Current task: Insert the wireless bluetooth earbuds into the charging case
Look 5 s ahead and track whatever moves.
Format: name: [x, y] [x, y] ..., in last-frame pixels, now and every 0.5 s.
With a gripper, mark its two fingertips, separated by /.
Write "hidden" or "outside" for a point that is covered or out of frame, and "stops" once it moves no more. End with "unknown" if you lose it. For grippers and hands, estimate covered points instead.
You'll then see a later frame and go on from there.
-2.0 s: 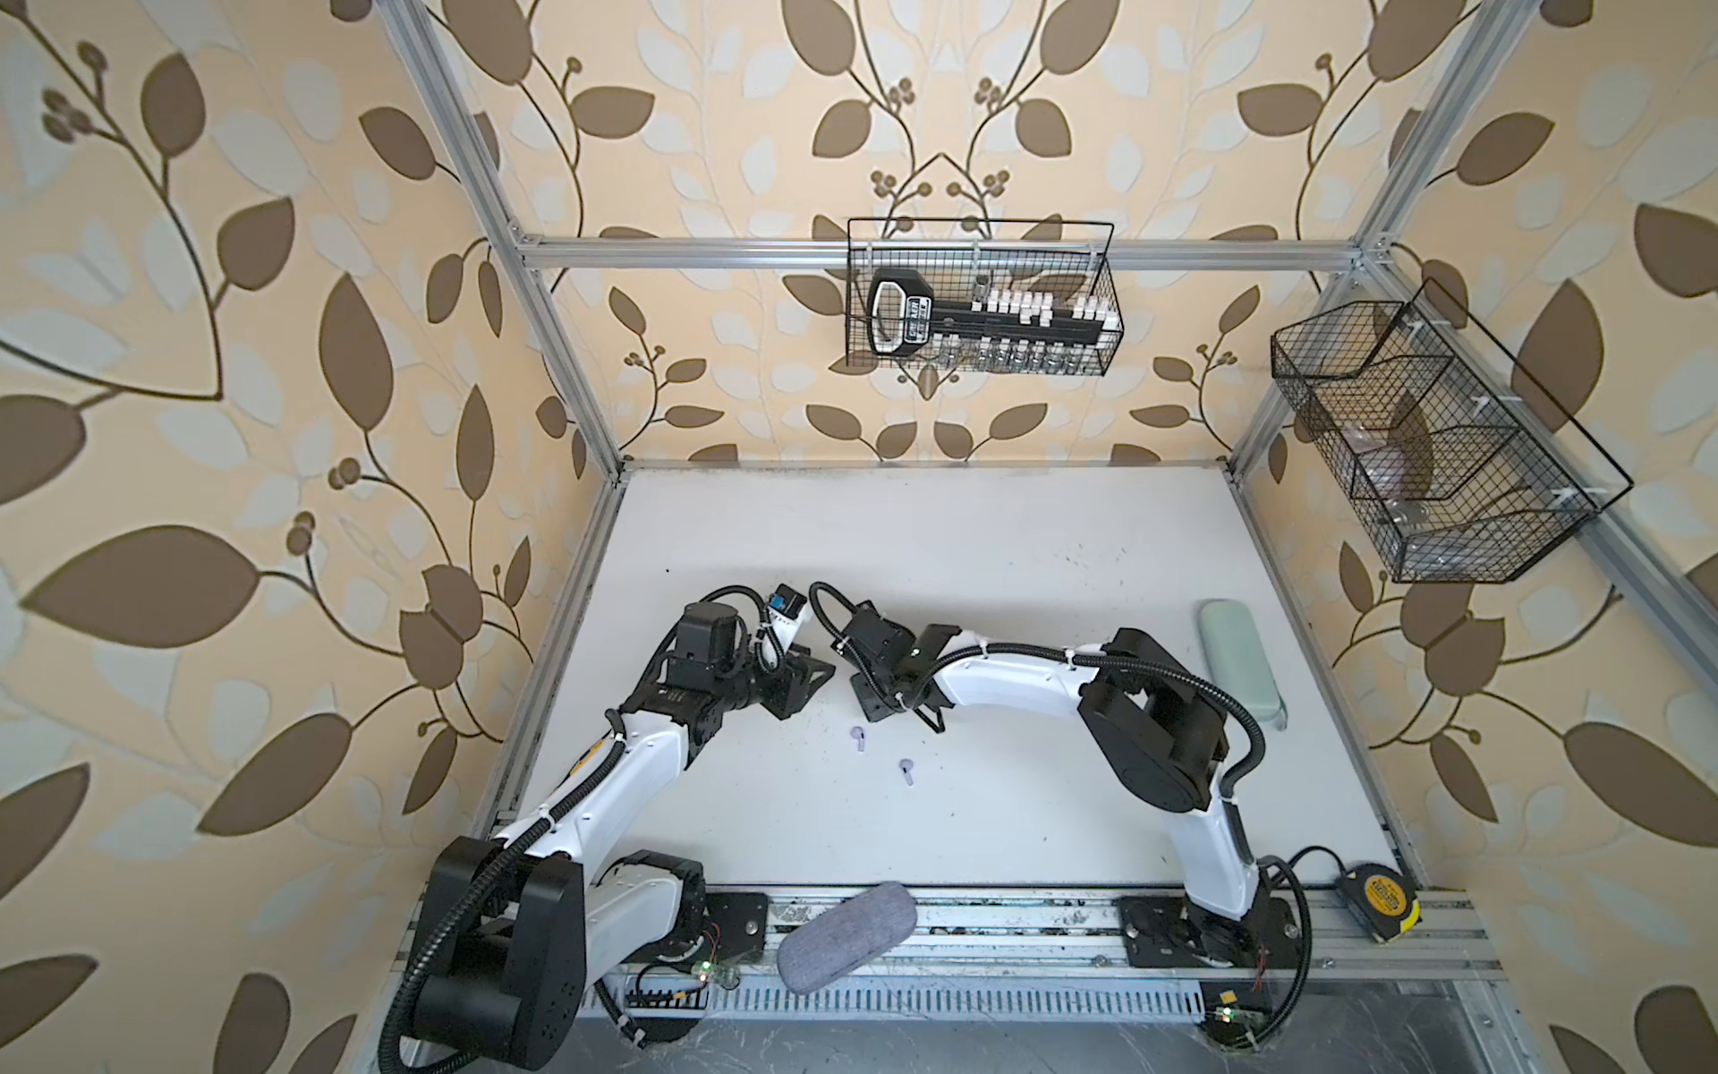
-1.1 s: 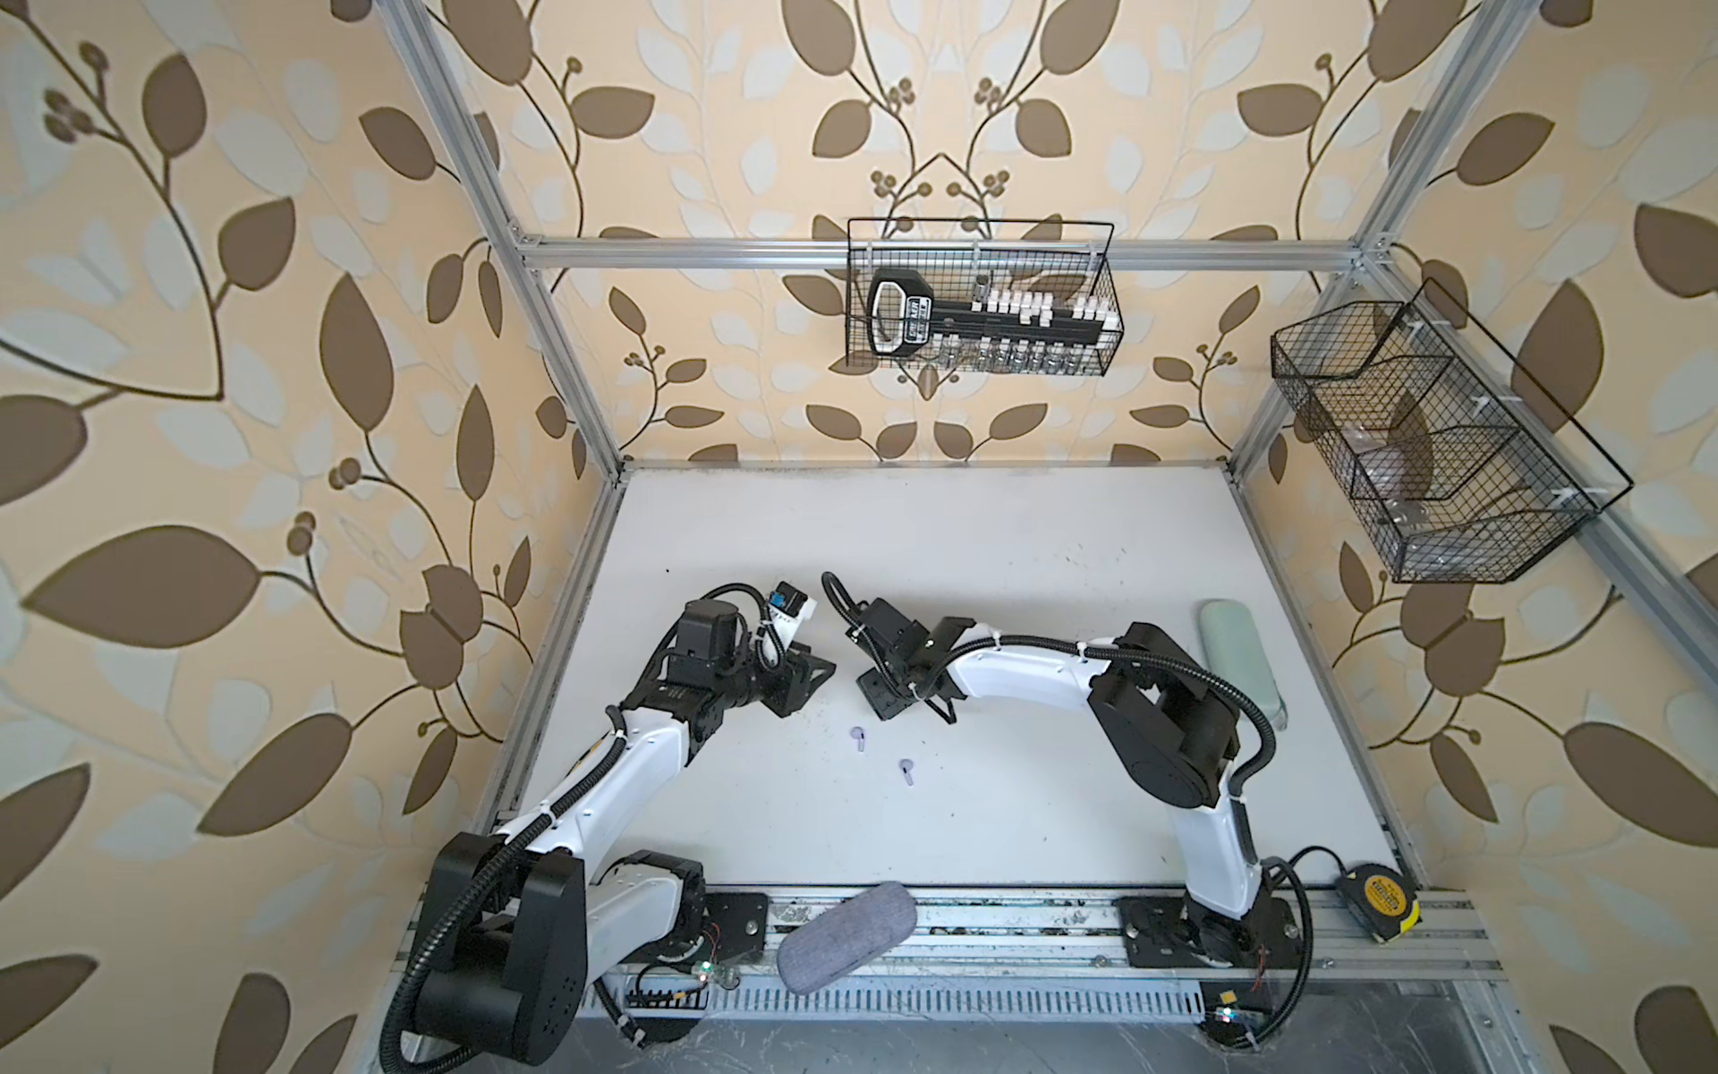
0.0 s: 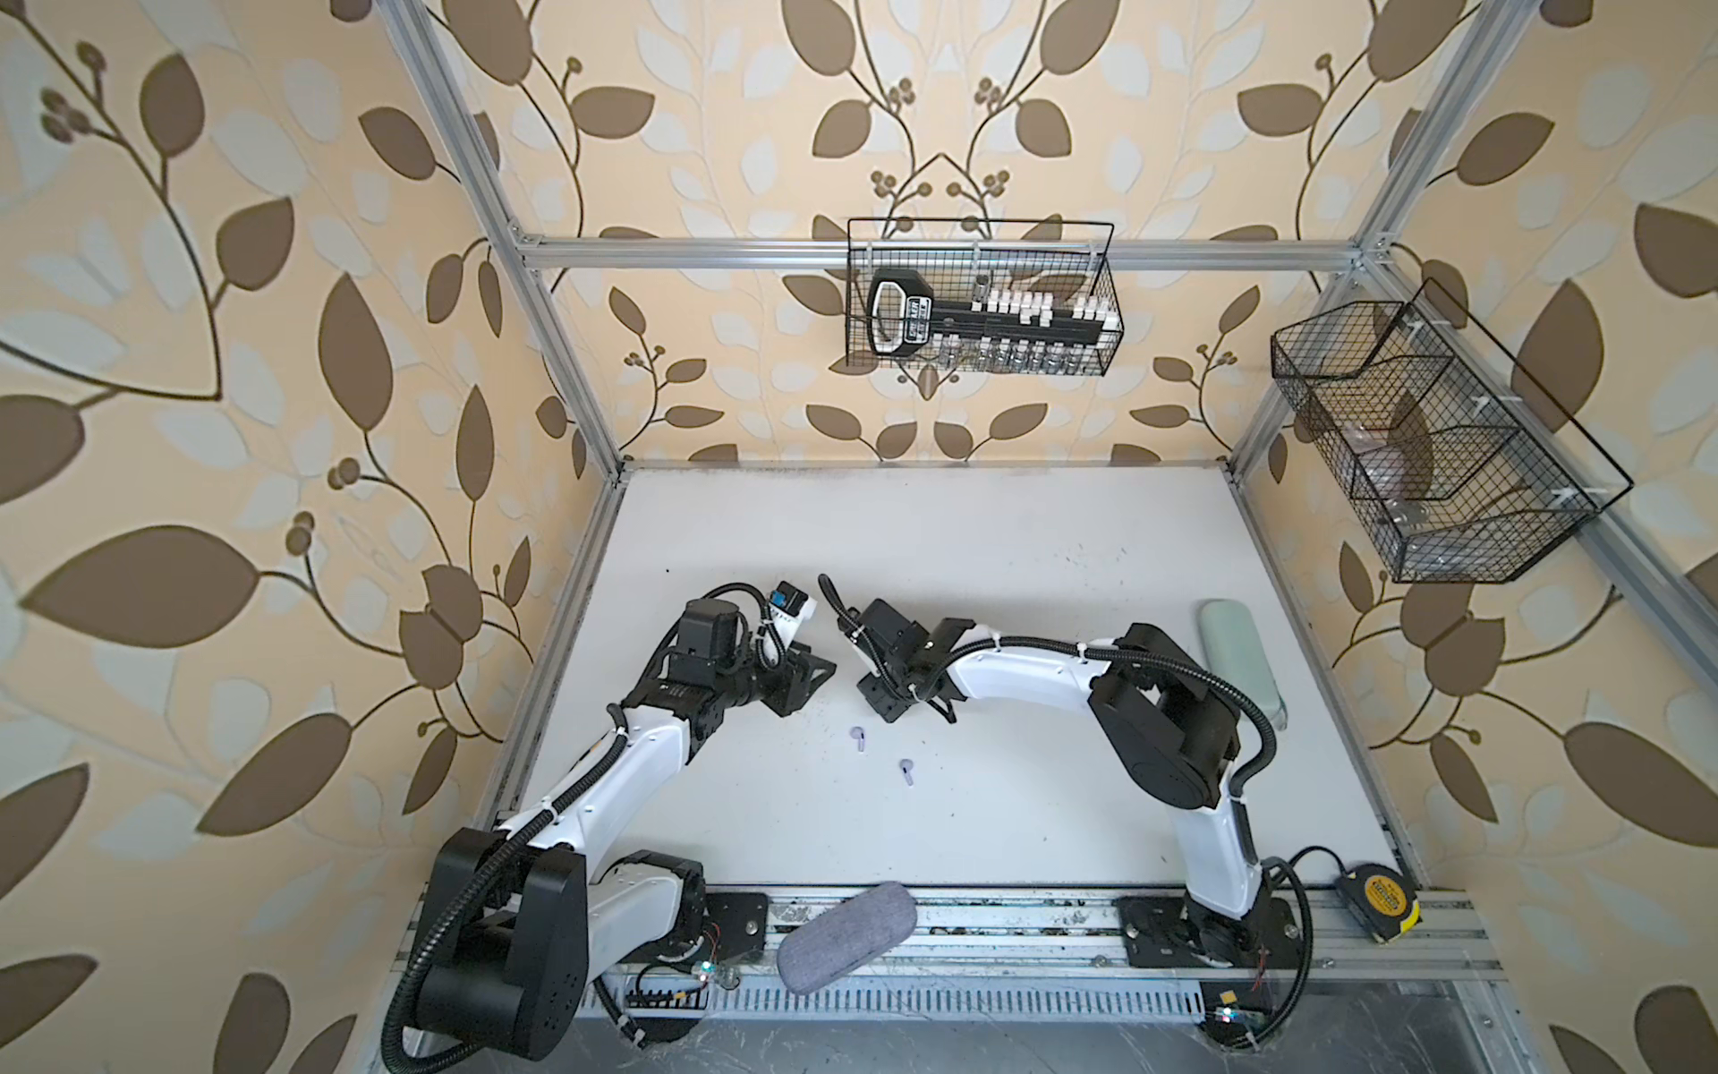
left gripper: [838, 666]/[824, 658] [843, 669]/[829, 658] [851, 658]/[843, 647] [862, 669]/[856, 658] [867, 677]/[864, 663] [874, 695]/[871, 682] [878, 707]/[876, 693] stops

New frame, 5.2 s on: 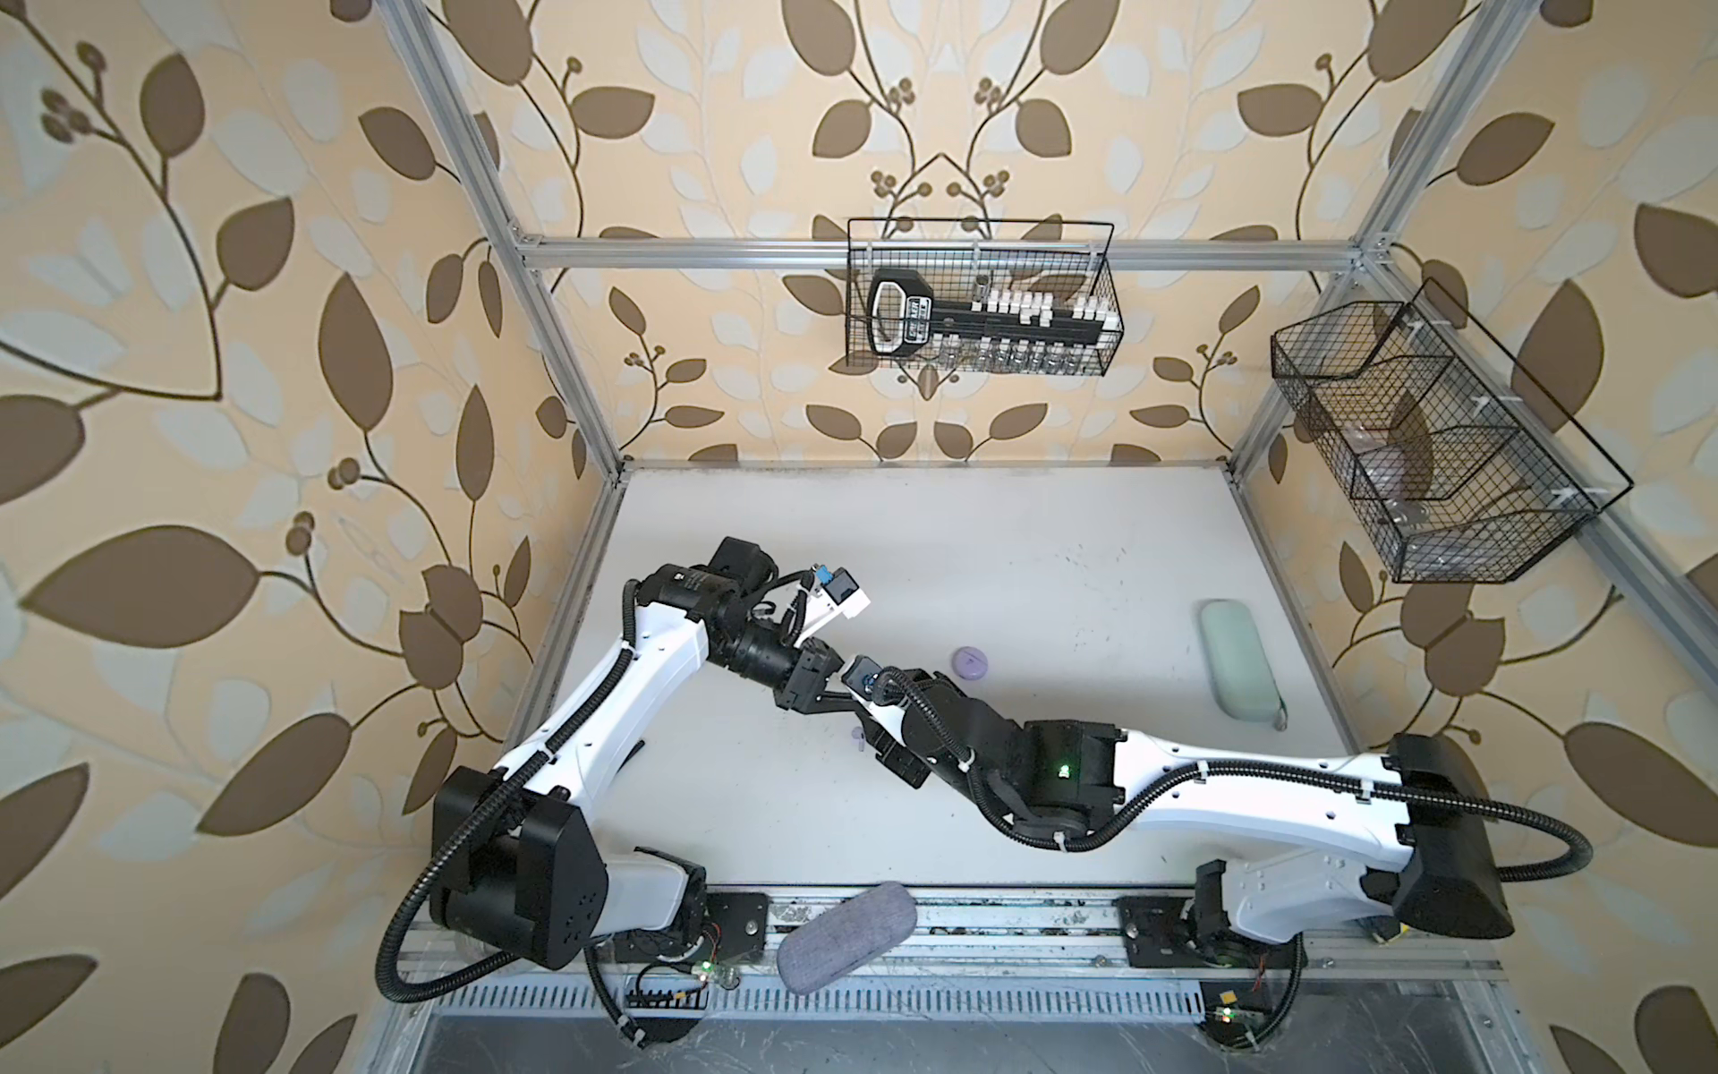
right gripper: [859, 714]/[883, 690] [872, 717]/[906, 685] [922, 692]/[962, 662] [928, 705]/[966, 676] [914, 719]/[953, 689] [896, 731]/[939, 703] [887, 733]/[931, 709] [888, 728]/[929, 709] [889, 726]/[928, 707] [893, 717]/[933, 699] [903, 711]/[942, 695]

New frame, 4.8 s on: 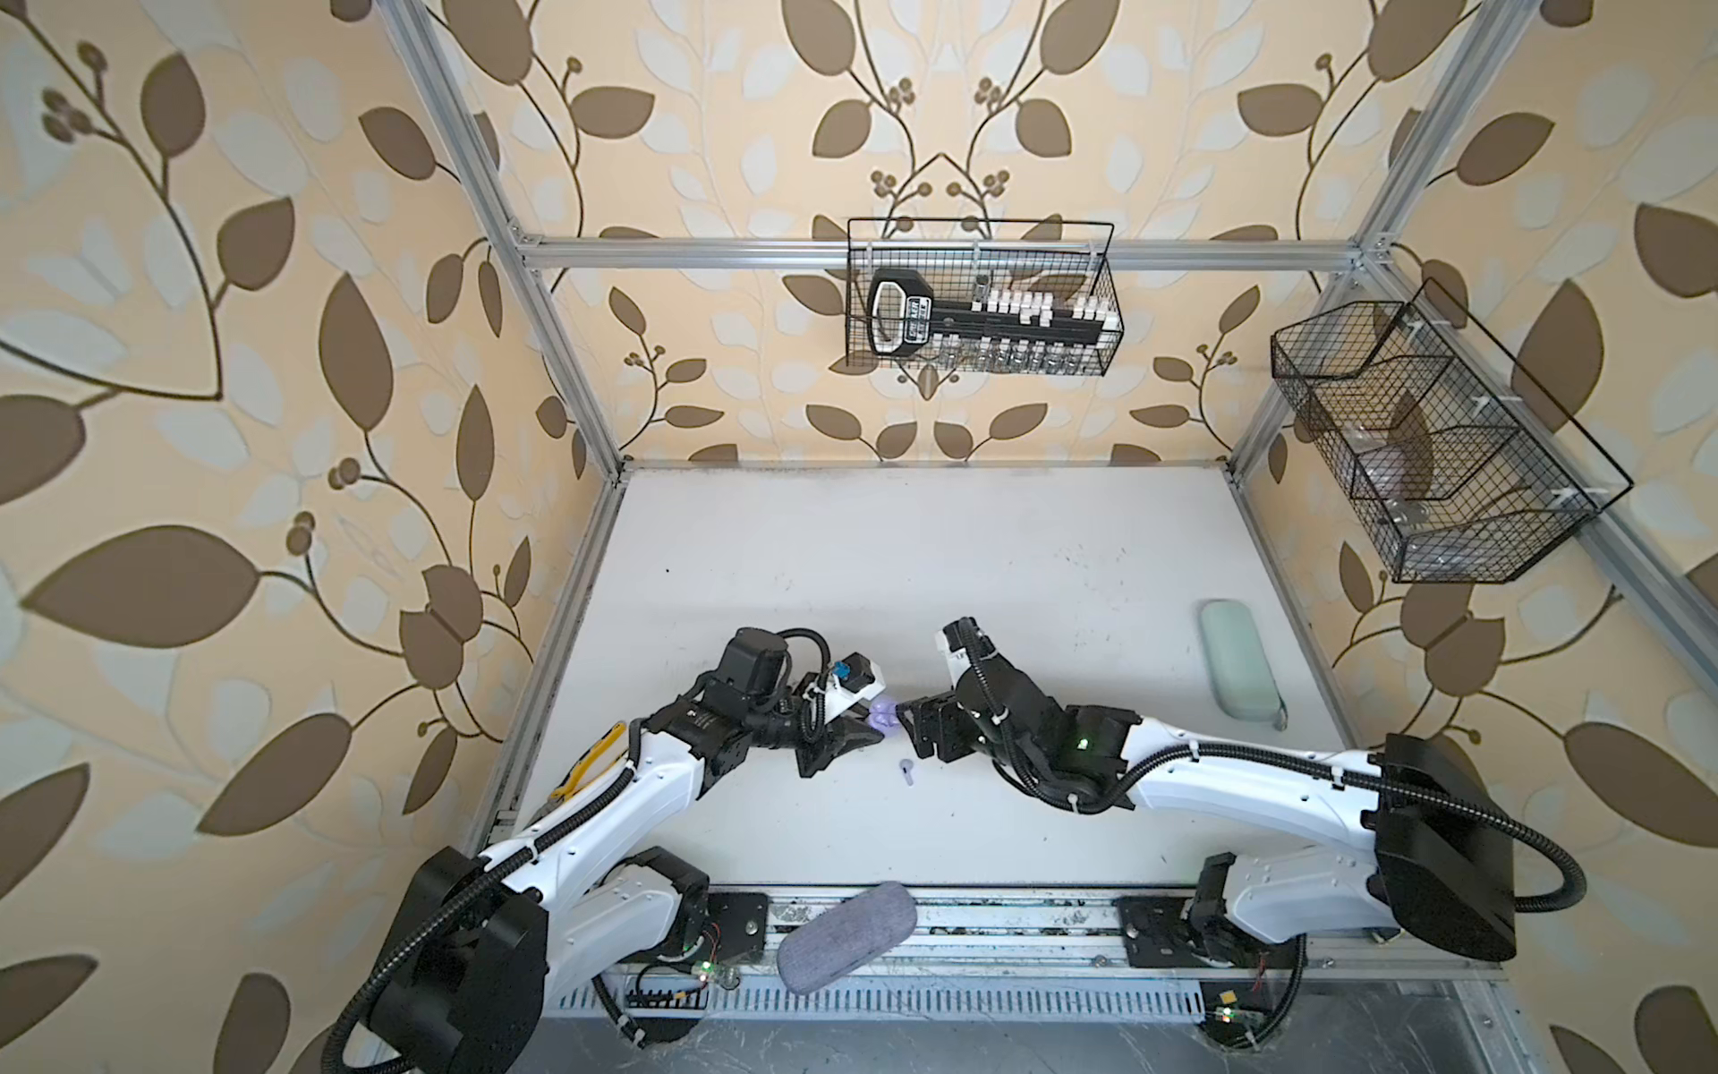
purple round charging case: [878, 714] [882, 714] [883, 712] [876, 691] [871, 680] [864, 669] stops
left gripper: [886, 736]/[875, 722] [886, 736]/[875, 722] [886, 733]/[875, 720] [879, 713]/[868, 699] [874, 702]/[864, 688] [868, 690]/[858, 677] stops
right gripper: [897, 706]/[937, 690] [917, 720]/[951, 704] [913, 746]/[942, 730] [901, 758]/[931, 742] [892, 763]/[923, 747] [885, 767]/[918, 752] [879, 768]/[914, 754] stops

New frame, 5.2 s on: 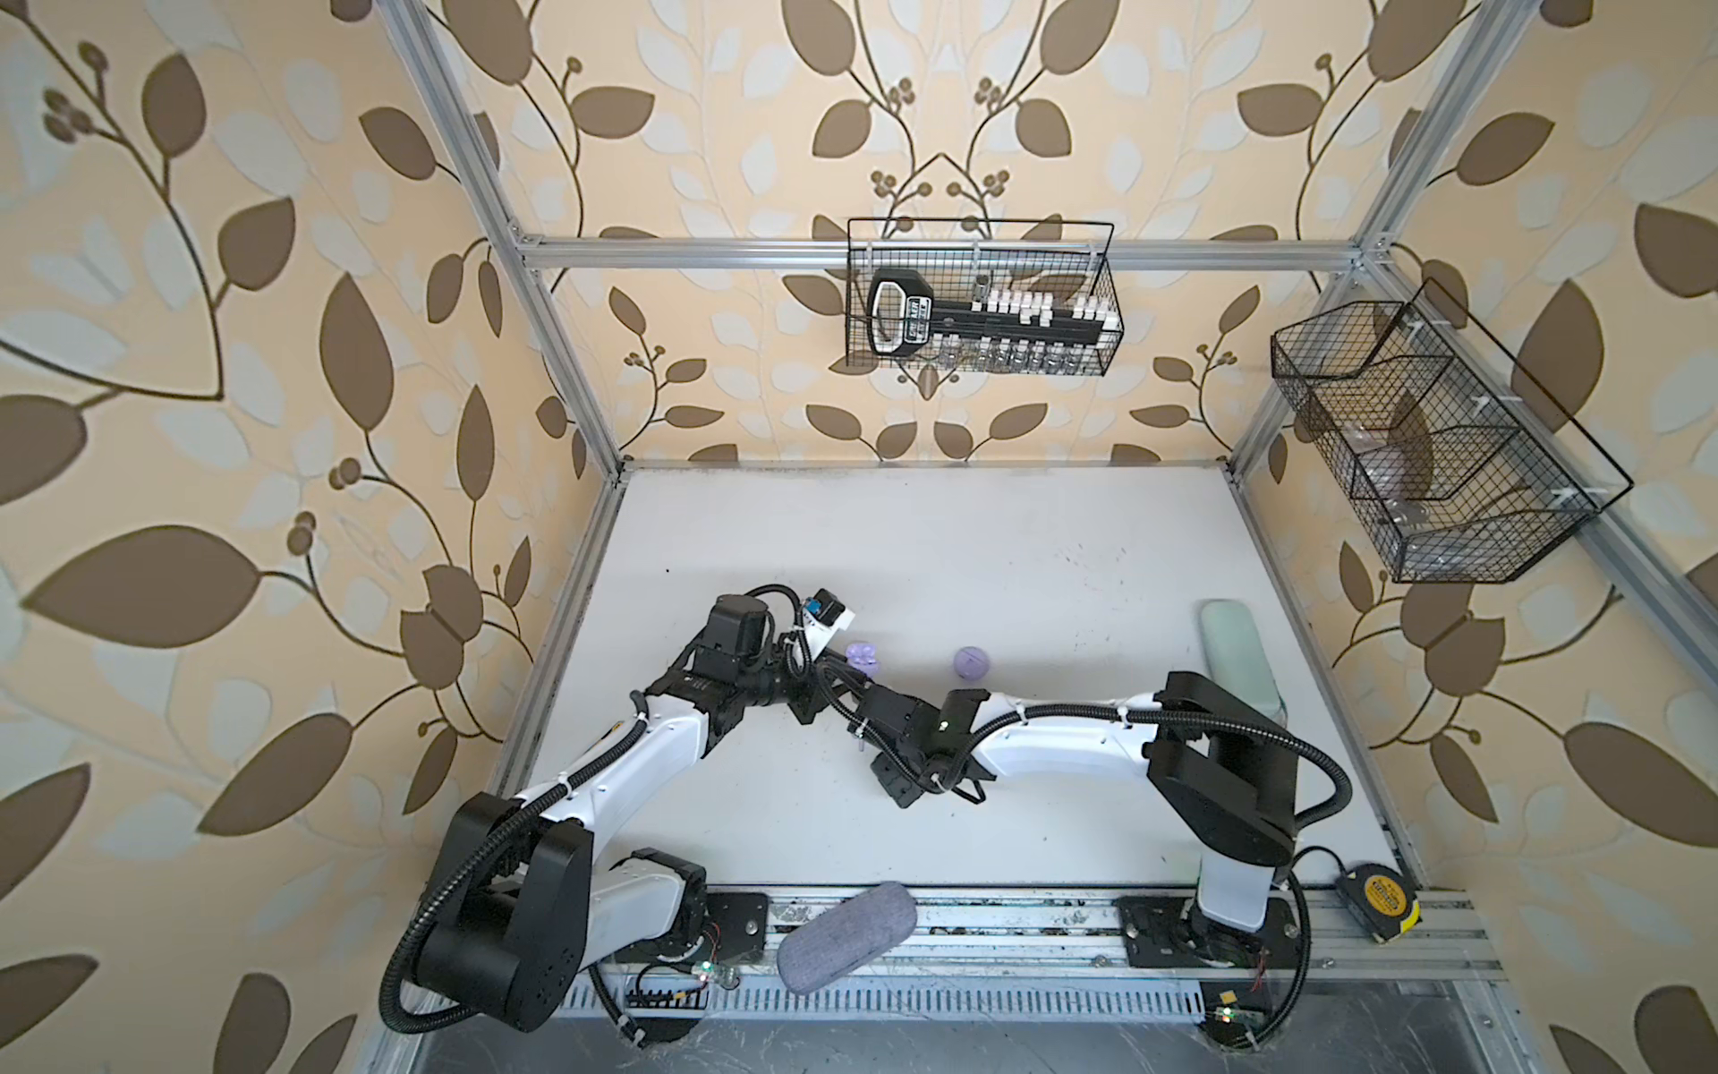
right gripper: [872, 768]/[902, 749] [874, 768]/[902, 749] [875, 768]/[902, 749] [875, 768]/[902, 749] [882, 764]/[907, 746] [895, 754]/[918, 739] [905, 747]/[925, 734] [905, 749]/[923, 736] [902, 760]/[918, 749] stops

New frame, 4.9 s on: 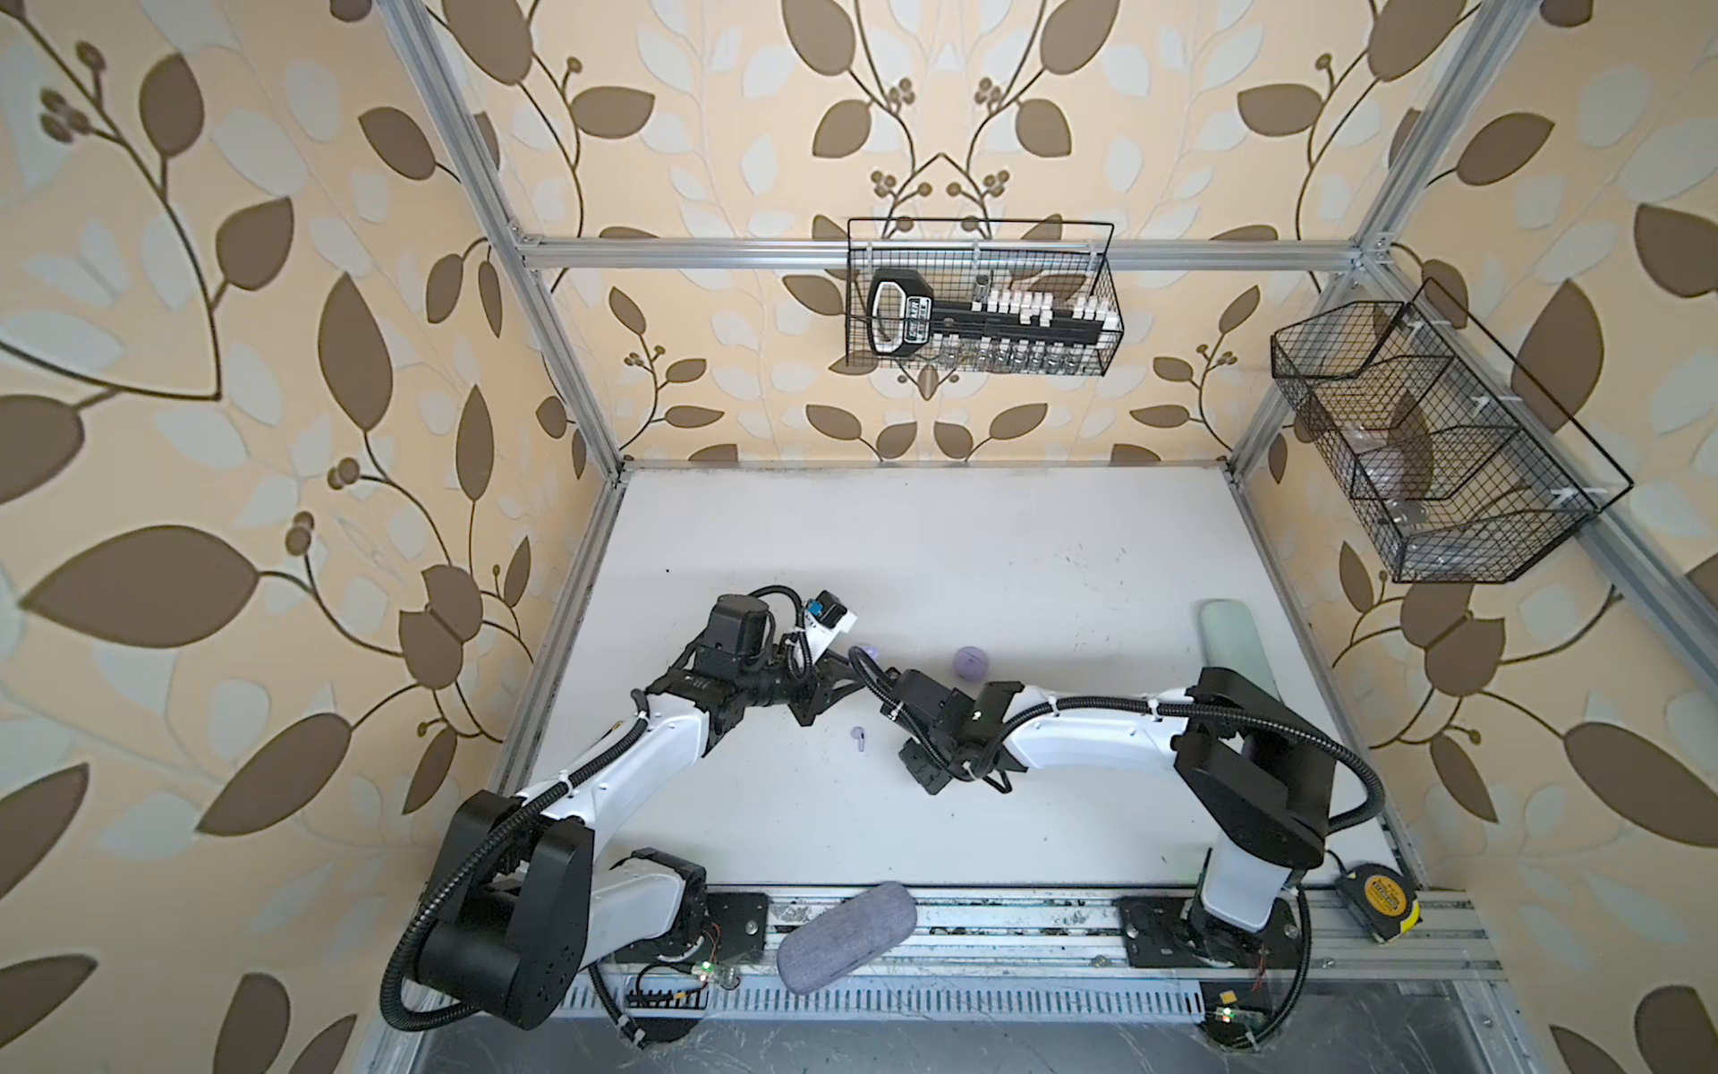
right gripper: [902, 768]/[918, 757] [902, 768]/[915, 760] [904, 768]/[914, 762] [907, 761]/[915, 756] [921, 726]/[929, 721] [926, 694]/[934, 688] [920, 672]/[926, 667] [922, 660]/[928, 655] [907, 651]/[912, 645] [892, 655]/[897, 648] [880, 658]/[886, 650]

